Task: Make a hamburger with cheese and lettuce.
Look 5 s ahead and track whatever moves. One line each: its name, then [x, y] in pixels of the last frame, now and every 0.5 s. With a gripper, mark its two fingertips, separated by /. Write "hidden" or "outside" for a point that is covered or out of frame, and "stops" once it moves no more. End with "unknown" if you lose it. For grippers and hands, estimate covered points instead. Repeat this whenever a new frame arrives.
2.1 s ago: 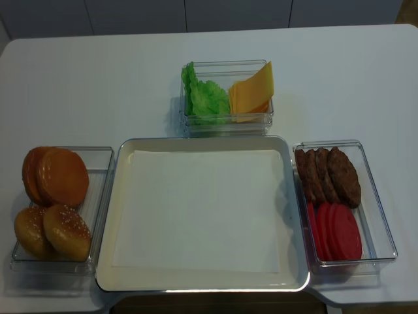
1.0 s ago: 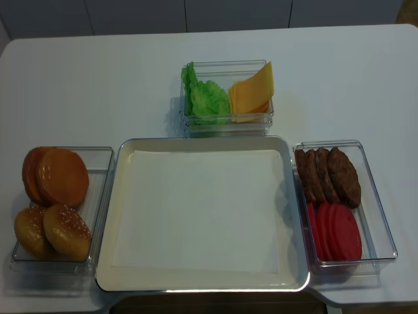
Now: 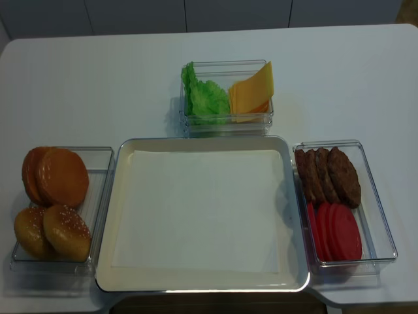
left gripper: outside outside [13, 304]/[11, 309] [13, 253]/[12, 268] [18, 205]/[16, 220] [32, 175]/[30, 187] [8, 159]/[0, 162] [13, 155]/[0, 162] [21, 157]/[0, 165] [28, 159]/[0, 168] [30, 166]/[1, 173]
right gripper: outside outside outside outside [369, 192]/[368, 207] [349, 160]/[349, 175] [340, 158]/[341, 172] [342, 171]/[344, 186] [341, 172]/[343, 187] [340, 174]/[341, 188] [337, 175]/[339, 190]

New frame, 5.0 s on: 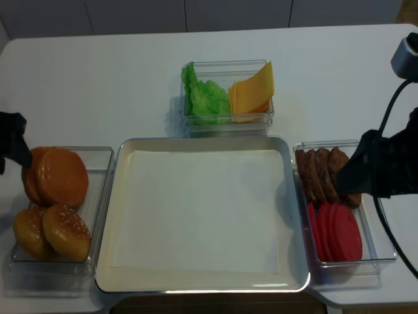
flat bottom bun: [46, 176] [46, 176] [46, 176] [46, 176] [46, 176] [47, 176] [49, 175] [50, 174] [52, 173] [54, 172] [57, 170]
flat bottom bun: [63, 178] [63, 178] [63, 178] [63, 178] [64, 177] [64, 177] [66, 176] [67, 175] [69, 173] [71, 171] [72, 170]
clear plastic bun bin: [64, 208] [64, 208] [64, 208] [64, 208] [64, 208] [65, 207] [66, 206] [68, 205] [69, 204] [71, 202] [72, 201]
left gripper: [30, 166]/[1, 173] [30, 167]/[3, 175] [32, 172]/[7, 180] [34, 172]/[9, 180] [35, 172]/[12, 180] [36, 172]/[15, 179] [37, 170]/[20, 178] [39, 168]/[26, 175] [41, 165]/[31, 172] [43, 163]/[35, 170] [46, 161]/[39, 168]

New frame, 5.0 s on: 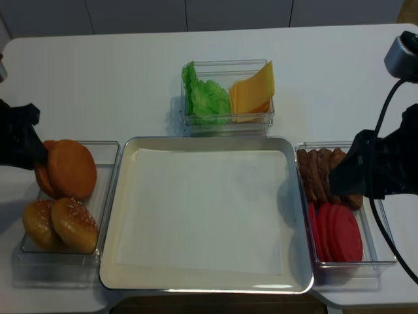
flat bottom bun: [57, 170] [58, 168] [58, 167] [56, 165] [50, 156] [55, 154] [62, 147] [74, 137] [97, 114] [126, 127] [153, 141]
flat bottom bun: [72, 169] [73, 169] [73, 168] [73, 169] [76, 167] [87, 167] [103, 173] stops
left gripper: [46, 161]/[39, 167] [47, 160]/[40, 166] [46, 157]/[40, 163] [44, 155]/[39, 160] [38, 146]/[33, 152] [43, 144]/[38, 150] [49, 137]/[44, 142] [62, 128]/[56, 132] [85, 104]/[79, 107] [120, 120]/[114, 121] [155, 141]/[148, 139]
right gripper: [329, 177]/[332, 192] [329, 177]/[332, 192] [329, 177]/[332, 192] [329, 177]/[332, 192] [329, 176]/[332, 192] [329, 176]/[332, 192] [329, 177]/[333, 192] [331, 178]/[335, 193] [340, 180]/[343, 195] [346, 182]/[349, 197] [353, 183]/[356, 198]

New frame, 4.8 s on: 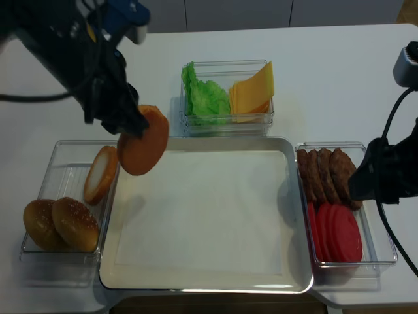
flat bottom bun: [143, 140] [169, 142] [189, 146] [195, 153] [196, 159] [197, 166] [199, 170] [202, 173] [204, 178] [205, 187] [204, 191]
left gripper: [143, 134]/[137, 133] [173, 152]/[165, 148] [195, 168]/[186, 161] [202, 178]/[192, 170] [204, 185]/[194, 176] [206, 192]/[197, 183] [208, 197]/[198, 187] [209, 200]/[200, 190] [210, 204]/[199, 193] [211, 209]/[196, 197] [211, 209]/[194, 201]
right gripper: [349, 183]/[352, 198] [358, 183]/[361, 199] [365, 183]/[368, 199] stops

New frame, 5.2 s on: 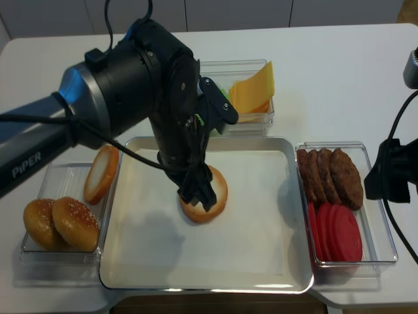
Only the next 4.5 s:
left gripper: [210, 209]/[193, 202] [198, 160]/[177, 158] [185, 111]/[161, 114] [132, 173]/[108, 161] [79, 234]/[55, 208] [6, 290]/[2, 284] outside outside outside outside
right gripper: [364, 181]/[367, 197] [376, 179]/[378, 195] [387, 177]/[389, 193] outside outside outside outside outside outside outside

